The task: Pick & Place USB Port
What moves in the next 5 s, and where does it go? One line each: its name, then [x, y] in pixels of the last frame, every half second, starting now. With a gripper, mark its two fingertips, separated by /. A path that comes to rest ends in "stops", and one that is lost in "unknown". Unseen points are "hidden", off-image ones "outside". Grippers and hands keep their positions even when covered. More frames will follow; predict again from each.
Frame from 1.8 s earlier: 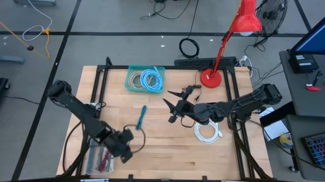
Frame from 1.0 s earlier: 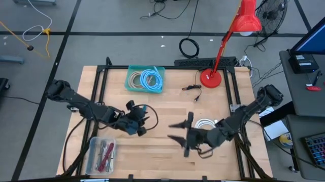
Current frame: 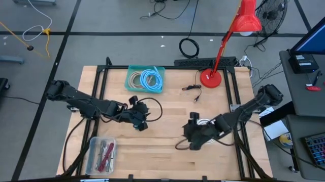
white coiled cable: [207, 131] [207, 131] [206, 133] [205, 134] [205, 135] [204, 137] [203, 138] [202, 139] [202, 138] [203, 137] [200, 126]
robot's left gripper: [149, 109]/[151, 113] [145, 114]/[147, 117] [147, 117]/[148, 121] [147, 118]/[148, 122] [147, 119]/[148, 123] [147, 119]/[148, 123] [147, 119]/[148, 123] [146, 121]/[148, 124] [146, 121]/[148, 125] [146, 122]/[147, 126] [147, 119]/[148, 122]
robot's right gripper: [181, 136]/[182, 129] [199, 131]/[200, 125] [204, 141]/[205, 135] [201, 144]/[201, 138] [201, 147]/[202, 142] [200, 150]/[201, 144] [199, 155]/[200, 147] [203, 156]/[206, 147] [204, 149]/[207, 141] [206, 143]/[207, 141] [198, 133]/[198, 133]

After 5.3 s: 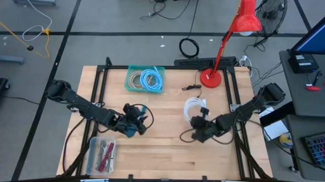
white coiled cable: [195, 110] [178, 94] [153, 81] [142, 76] [141, 72] [142, 73] [144, 75] [145, 76] [147, 77] [149, 77] [152, 77]
robot's left gripper: [146, 113]/[148, 117] [142, 108]/[145, 111] [134, 108]/[136, 111] [131, 119]/[134, 123] [131, 128]/[132, 132] stops
robot's right gripper: [190, 122]/[190, 122] [173, 107]/[173, 107] [151, 90]/[151, 90] [139, 89]/[139, 89] [140, 81]/[140, 81] [141, 83]/[141, 83] [143, 85]/[143, 85] [142, 87]/[142, 87] [142, 89]/[142, 89] [146, 86]/[146, 86] [150, 88]/[150, 87]

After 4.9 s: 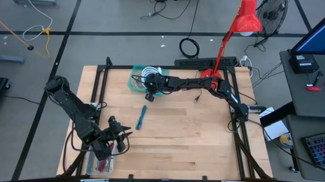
white coiled cable: [151, 77] [153, 80] [154, 81] [154, 81] stops
robot's right gripper: [149, 88]/[149, 87] [149, 87]/[150, 84] [148, 77]/[151, 73] [161, 78]/[161, 78] [163, 83]/[163, 83] [160, 81]/[160, 81] [146, 75]/[146, 75] [147, 76]/[147, 76] [147, 79]/[147, 79] [142, 77]/[142, 77] [155, 110]/[155, 110]

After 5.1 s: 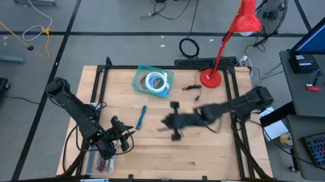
teal bundled cable: [141, 118] [141, 118] [141, 118] [141, 118] [139, 119] [117, 126] [101, 151] hidden hidden [99, 157] [99, 156]
robot's left gripper: [134, 128]/[136, 132] [137, 117]/[139, 120] [142, 118]/[146, 122] [139, 110]/[144, 116] [138, 117]/[139, 119] [120, 122]/[120, 122] [100, 143]/[100, 143] [99, 155]/[99, 155] [100, 155]/[101, 155] [97, 152]/[98, 152] [93, 150]/[100, 152]
robot's right gripper: [160, 119]/[160, 119] [178, 123]/[178, 123] [179, 113]/[179, 113] [181, 114]/[181, 114] [181, 114]/[181, 114] [181, 114]/[181, 114] [180, 110]/[180, 110] [178, 100]/[178, 100] [177, 102]/[177, 102] stops

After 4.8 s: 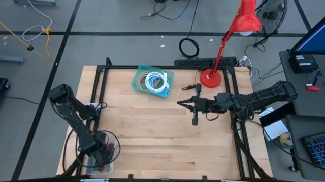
robot's left gripper: [93, 151]/[99, 152] [103, 145]/[108, 147] [130, 130]/[130, 130] [133, 102]/[133, 102] [134, 90]/[134, 90] [133, 94]/[133, 94] [133, 100]/[133, 100] [130, 102]/[130, 102] stops
robot's right gripper: [177, 102]/[177, 102] [177, 102]/[177, 102] [177, 107]/[177, 107] [184, 131]/[184, 131] [188, 135]/[188, 135] [187, 134]/[187, 134] [187, 134]/[187, 134] [187, 134]/[187, 134] [187, 134]/[187, 134] [187, 134]/[187, 134] [184, 118]/[184, 118]

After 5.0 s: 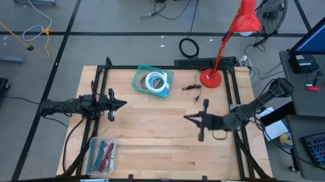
robot's right gripper: [184, 118]/[184, 118] [164, 105]/[164, 105] [155, 103]/[155, 103] [155, 95]/[155, 95] [159, 91]/[159, 91] [162, 88]/[162, 88] [163, 87]/[163, 87] [156, 97]/[156, 97] [172, 104]/[172, 104] [195, 109]/[195, 109] [199, 107]/[199, 107]

